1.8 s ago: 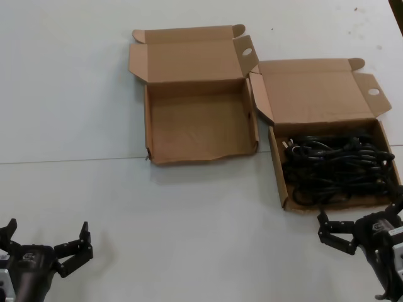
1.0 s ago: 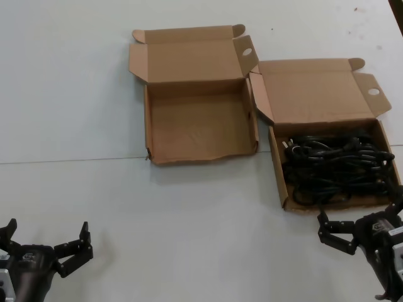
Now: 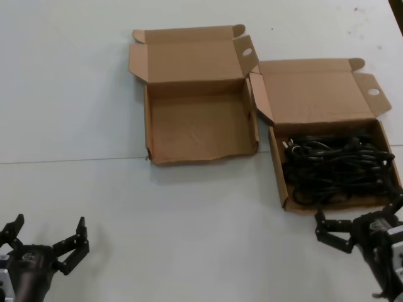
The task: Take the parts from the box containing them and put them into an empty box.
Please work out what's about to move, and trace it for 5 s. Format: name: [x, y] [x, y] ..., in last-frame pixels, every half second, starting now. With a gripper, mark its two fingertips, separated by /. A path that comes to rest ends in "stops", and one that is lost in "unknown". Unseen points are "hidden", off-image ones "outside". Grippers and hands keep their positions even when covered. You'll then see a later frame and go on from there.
bundled black power cord: [343, 155] [343, 155] [343, 155] [343, 155] [343, 155] [343, 155] [343, 155] [343, 153] [343, 152] [319, 129] [279, 90]
robot's left gripper: [36, 213]/[97, 213] [49, 209]/[88, 209] [62, 206]/[78, 206] [67, 205]/[73, 205] stops
robot's right gripper: [322, 205]/[388, 184] [316, 205]/[378, 172] [324, 229]/[359, 169] [334, 237]/[346, 170] [330, 216]/[333, 149] [317, 192]/[320, 132] [316, 179]/[318, 135] [314, 165]/[315, 145] [316, 149]/[317, 141] [313, 123]/[313, 118] [251, 78]/[251, 72]

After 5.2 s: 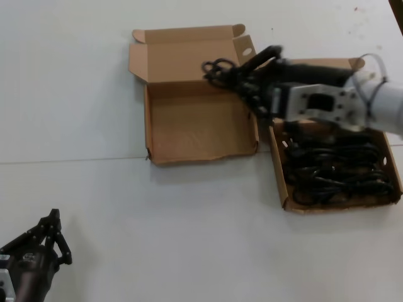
bundled black power cord: [252, 89] [219, 101] [210, 111] [204, 123] stops
robot's left gripper: [67, 205]/[73, 205] [67, 205]/[73, 205] [67, 205]/[73, 205] [67, 205]/[73, 205] [67, 205]/[73, 205] [67, 205]/[73, 205] [66, 206]/[74, 206] [57, 207]/[82, 207] [42, 211]/[93, 211] [34, 214]/[99, 214] [31, 216]/[101, 215]
robot's right gripper: [224, 78]/[224, 72] [189, 90]/[190, 84] [191, 92]/[192, 87] [200, 95]/[201, 89] [201, 95]/[205, 78] [202, 119]/[216, 77] [203, 134]/[227, 75] [214, 145]/[252, 84] [234, 154]/[282, 101] [261, 167]/[316, 125] [293, 186]/[354, 155]

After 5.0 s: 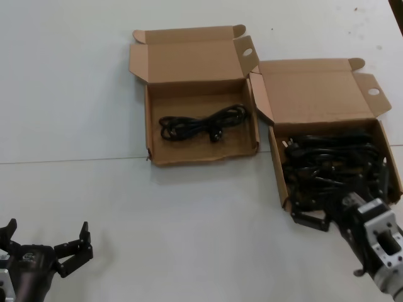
robot's right gripper: [293, 186]/[354, 155] [323, 207]/[389, 185] stops

